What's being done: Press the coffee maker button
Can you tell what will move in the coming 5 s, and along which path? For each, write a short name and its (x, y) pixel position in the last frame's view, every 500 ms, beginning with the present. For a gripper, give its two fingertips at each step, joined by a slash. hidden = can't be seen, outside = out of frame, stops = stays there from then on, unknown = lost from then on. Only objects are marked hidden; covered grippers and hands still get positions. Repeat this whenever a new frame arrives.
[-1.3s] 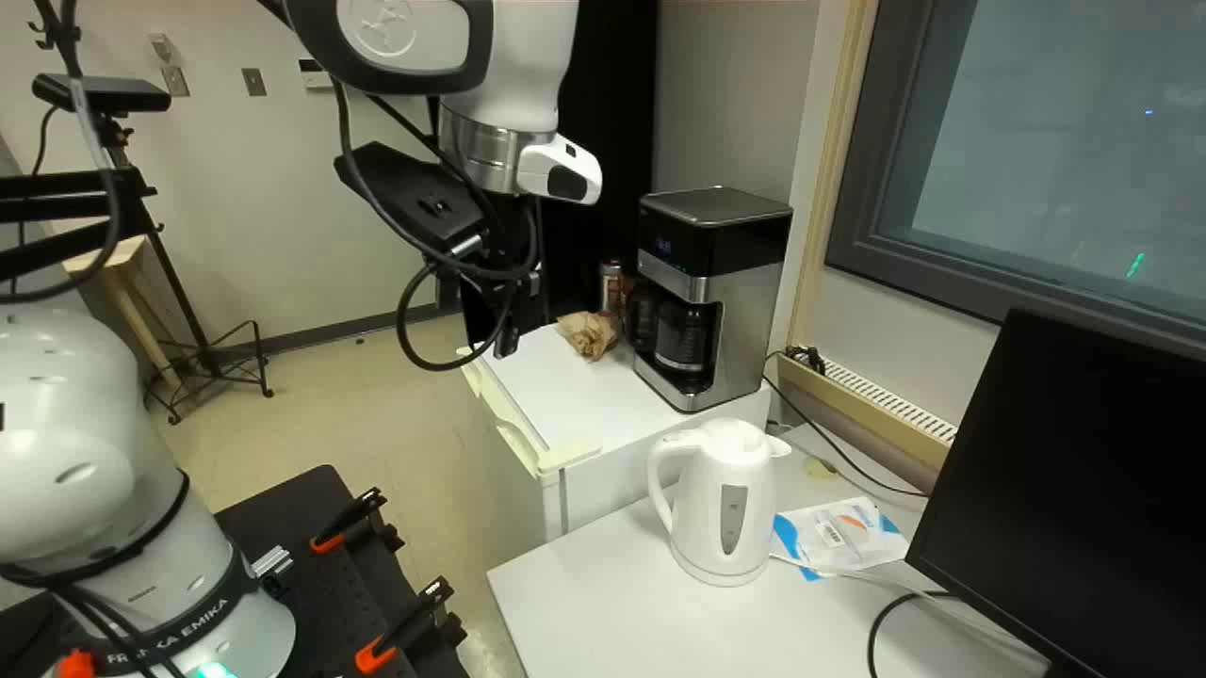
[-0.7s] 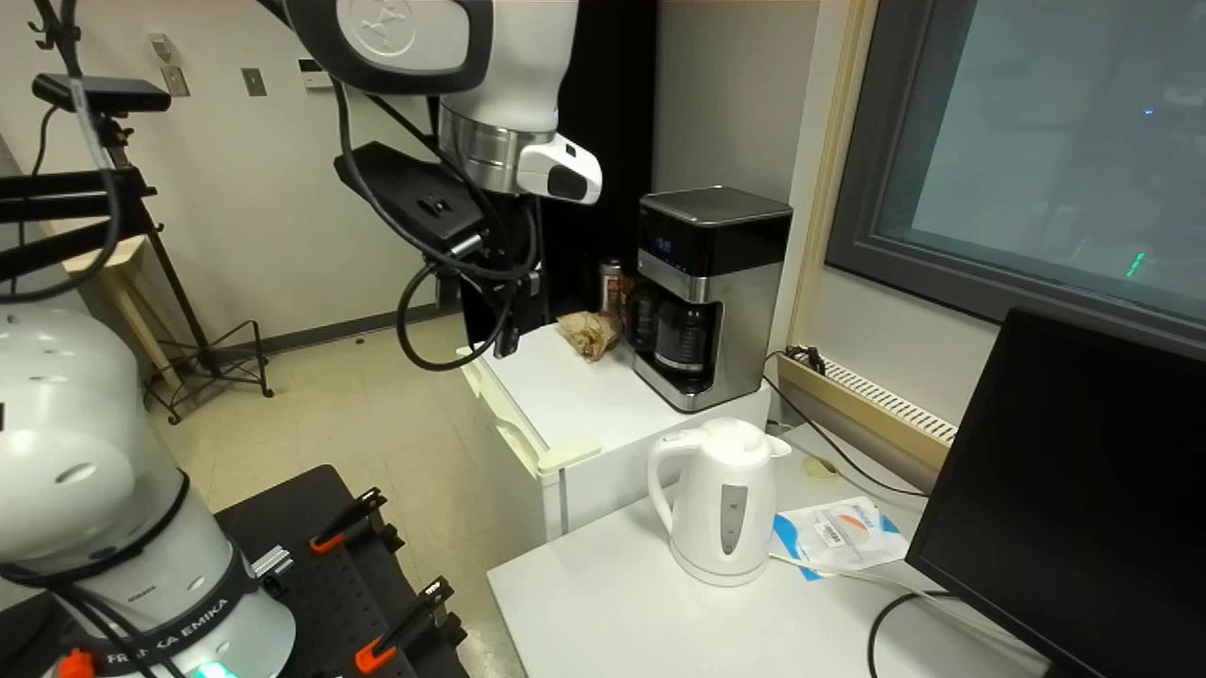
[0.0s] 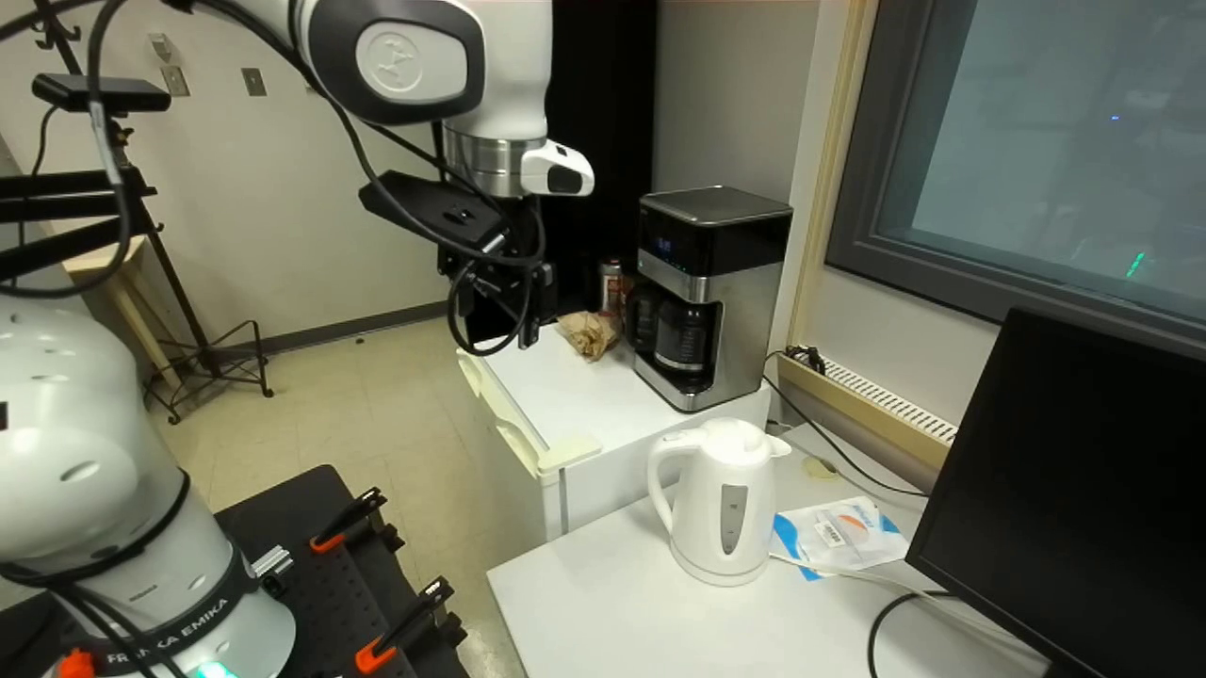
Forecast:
gripper: (528, 347)/(472, 318) (560, 335)/(500, 331) (589, 315)/(535, 334) (610, 307)/(585, 325) (629, 289)/(629, 290) (654, 287)/(653, 287) (670, 285)/(670, 285) (676, 279)/(676, 279) (675, 279)/(674, 279) (672, 269)/(671, 270) (652, 263)/(651, 264)

